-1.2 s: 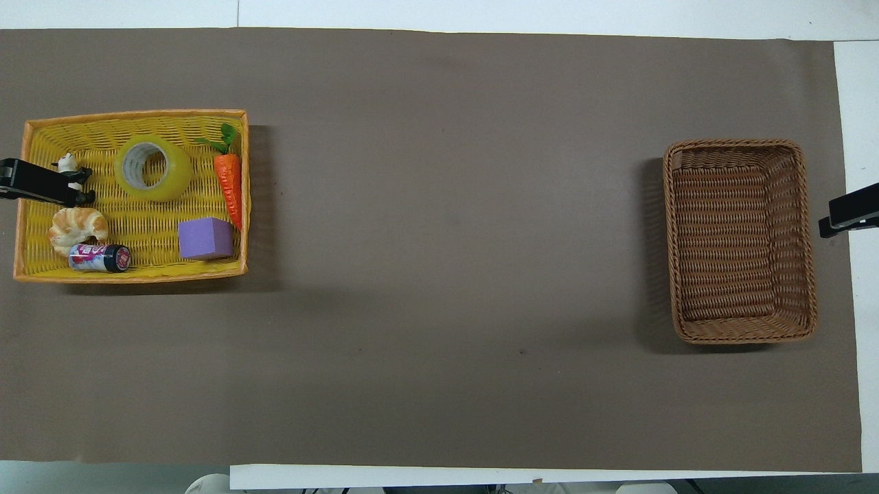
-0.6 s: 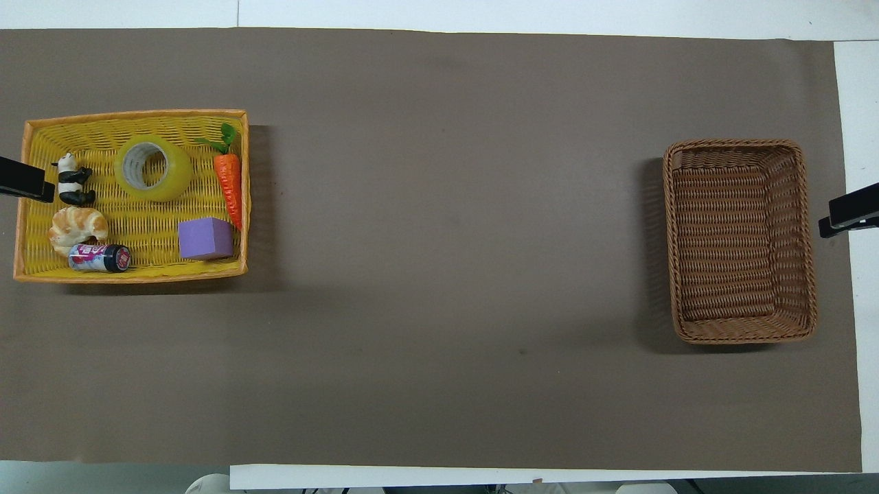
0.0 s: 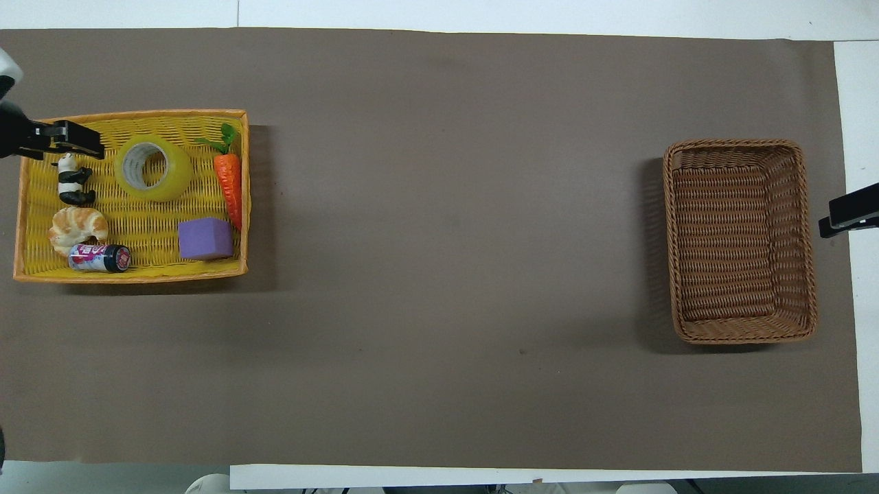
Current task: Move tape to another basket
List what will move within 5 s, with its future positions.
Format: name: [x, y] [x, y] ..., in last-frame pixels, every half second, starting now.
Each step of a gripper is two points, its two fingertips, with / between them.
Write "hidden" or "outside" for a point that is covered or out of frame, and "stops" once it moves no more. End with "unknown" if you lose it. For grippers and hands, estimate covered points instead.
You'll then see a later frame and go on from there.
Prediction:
yellow tape roll: [154, 169] [154, 169] [154, 169] [155, 166] [200, 151] [345, 149] [419, 177] stops
robot's left gripper: [95, 150]/[37, 152] [107, 150]/[73, 153] [139, 168]/[108, 171] [143, 178]/[131, 179] [158, 146]/[146, 147] [344, 168]/[331, 171] [401, 187]/[388, 190] stops
robot's right gripper: outside/[825, 229] outside/[825, 229] outside/[825, 229] outside/[825, 229] outside/[825, 229] outside/[829, 239] [872, 237]/[806, 238] [633, 163]/[607, 146] [509, 165]/[490, 133] [455, 184]/[434, 153] [452, 180]/[434, 156]

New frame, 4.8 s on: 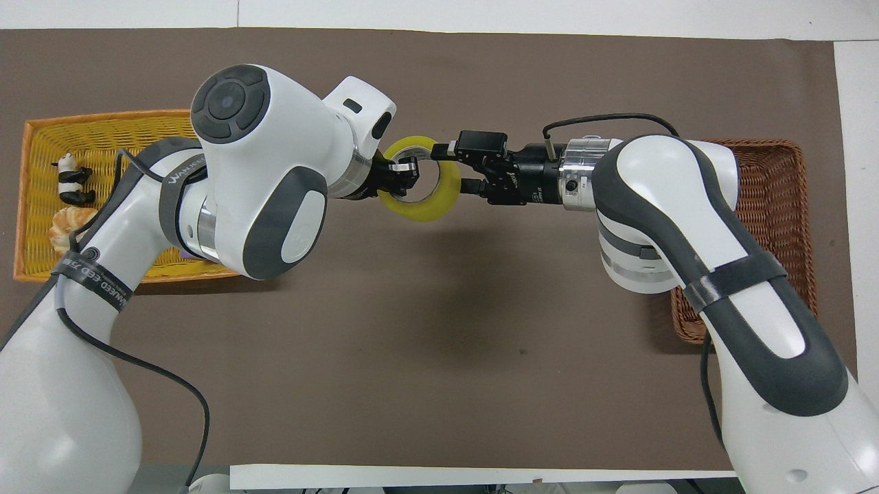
yellow tape roll: [419, 178] [418, 178] [422, 177] [531, 174] [715, 182] [740, 223] [717, 237] [724, 237] stops
robot's left gripper: [400, 187]/[387, 190] [399, 188]/[386, 191] [399, 188]/[373, 194] [234, 140]/[174, 160] [58, 145]/outside [38, 148]/outside [31, 174]/outside [26, 191]/outside stops
robot's right gripper: [457, 183]/[435, 153] [448, 178]/[434, 161] [451, 183]/[437, 168] [542, 174]/[529, 162] [766, 198]/[762, 190] [764, 227]/[761, 223] [740, 241]/[735, 238] [749, 234]/[737, 232] [805, 200]/[768, 216] outside/[819, 214] outside/[836, 225]

